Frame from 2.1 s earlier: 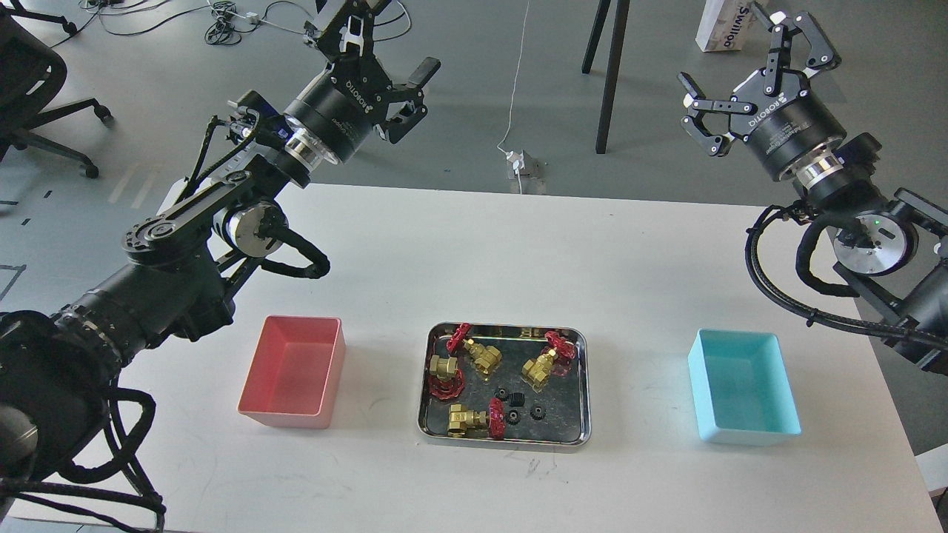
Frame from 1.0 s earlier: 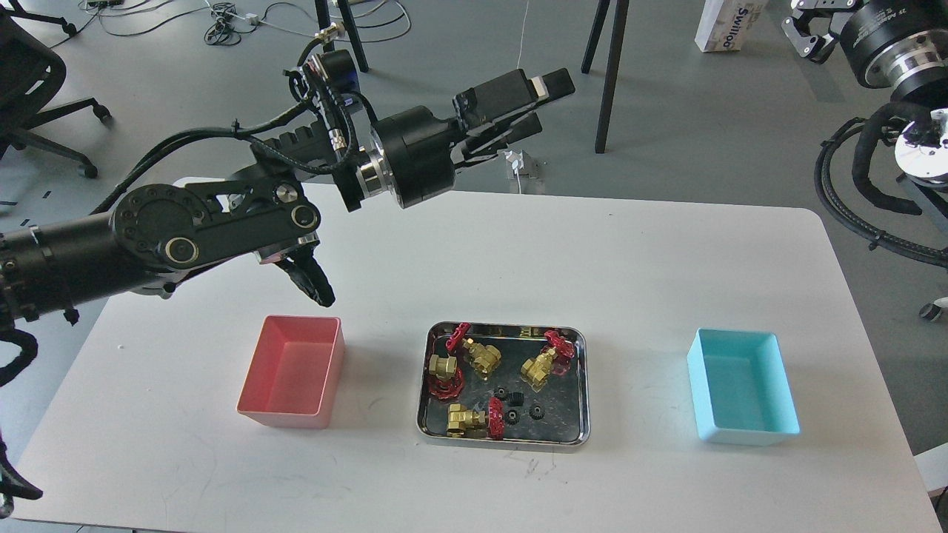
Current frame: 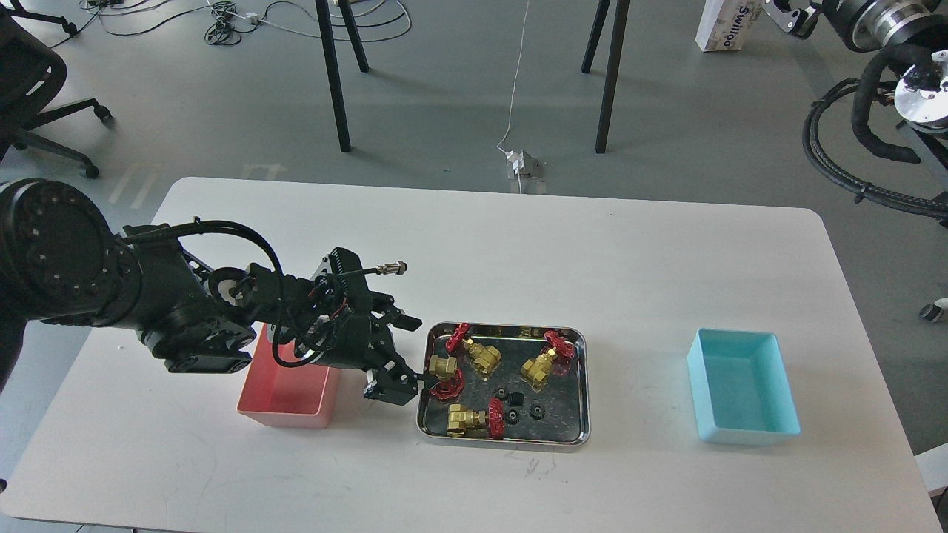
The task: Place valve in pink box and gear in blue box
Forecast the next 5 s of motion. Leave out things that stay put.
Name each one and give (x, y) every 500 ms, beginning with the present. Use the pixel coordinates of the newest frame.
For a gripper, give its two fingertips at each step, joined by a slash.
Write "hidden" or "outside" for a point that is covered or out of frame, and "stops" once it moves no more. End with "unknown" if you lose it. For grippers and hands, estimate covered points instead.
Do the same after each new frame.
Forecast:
brass valve with red handwheel: (444, 376) (444, 376) (444, 376) (444, 376) (446, 376) (451, 374) (448, 370) (418, 355) (339, 344) (298, 339) (289, 348)
robot's left gripper: (422, 385)/(405, 334) (429, 402)/(415, 359) (445, 384)/(431, 347) (443, 386)/(433, 357) (443, 382)/(436, 364) (450, 369)/(444, 356) (441, 365)/(437, 355) (436, 325)/(431, 316) (322, 323)/(316, 315) (288, 329)/(281, 321) (280, 341)/(274, 333)
robot's right gripper: outside outside outside outside outside/(757, 9) outside/(757, 9) outside/(757, 11) outside outside outside outside

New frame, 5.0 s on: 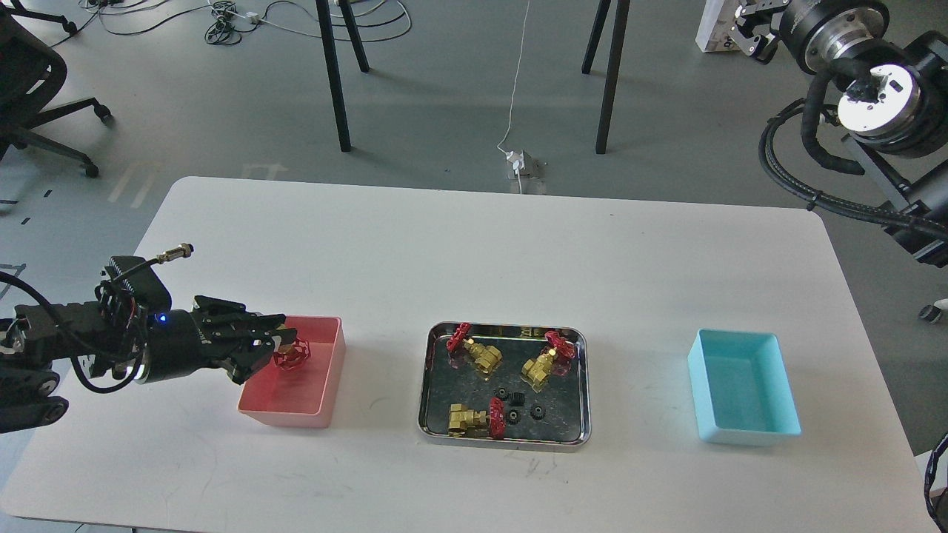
brass valve with red handwheel: (289, 348) (293, 361) stops
robot's left gripper: (281, 341)/(274, 334) (287, 356)/(280, 348) (290, 364)/(279, 351) (302, 369)/(281, 345) (316, 304)/(288, 282) (342, 61)/(343, 111) outside/(447, 5) outside/(458, 39) outside/(471, 46) outside/(467, 57) outside/(471, 63)
robot's right gripper: outside outside outside outside/(747, 10) outside/(731, 10) (651, 14)/(647, 84) (533, 339)/(581, 319) (558, 420)/(577, 392) (548, 411)/(568, 385) (531, 416)/(551, 390) (534, 411)/(554, 386)

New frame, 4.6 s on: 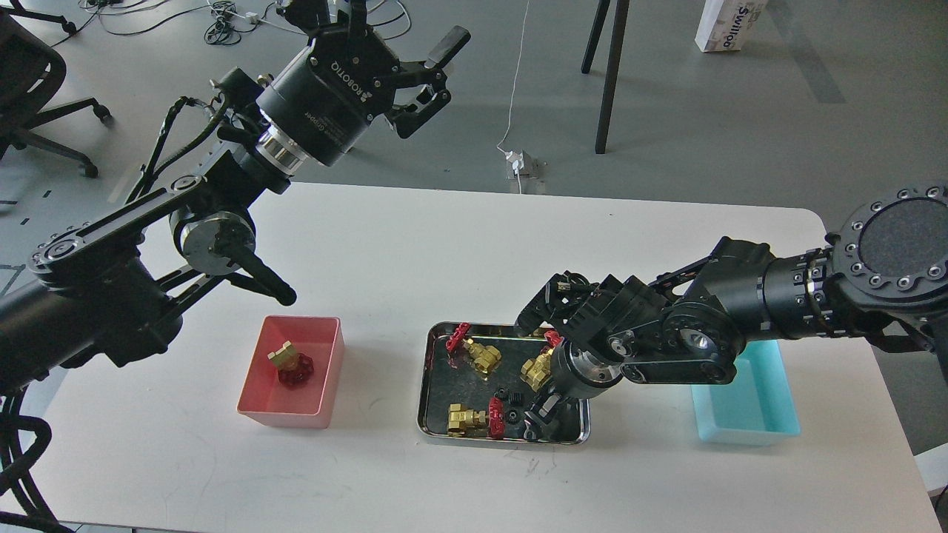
small black gear: (538, 412) hidden hidden hidden hidden hidden hidden hidden hidden hidden (744, 372)
robot's left gripper: outside/(466, 58) outside/(471, 64) outside/(467, 72) outside/(468, 78) outside/(466, 80) (417, 0)/(468, 81) (416, 4)/(467, 84) (423, 6)/(473, 86) (429, 6)/(480, 86) (440, 9)/(491, 89) (456, 17)/(505, 97)
robot's right gripper: (533, 411)/(553, 386) (532, 413)/(553, 388) (533, 417)/(554, 393) (531, 419)/(553, 396) (535, 419)/(555, 398) (539, 417)/(549, 405) (538, 413)/(545, 405) (523, 411)/(530, 404) (548, 343)/(557, 338) (736, 322)/(746, 322) (738, 353)/(792, 361)

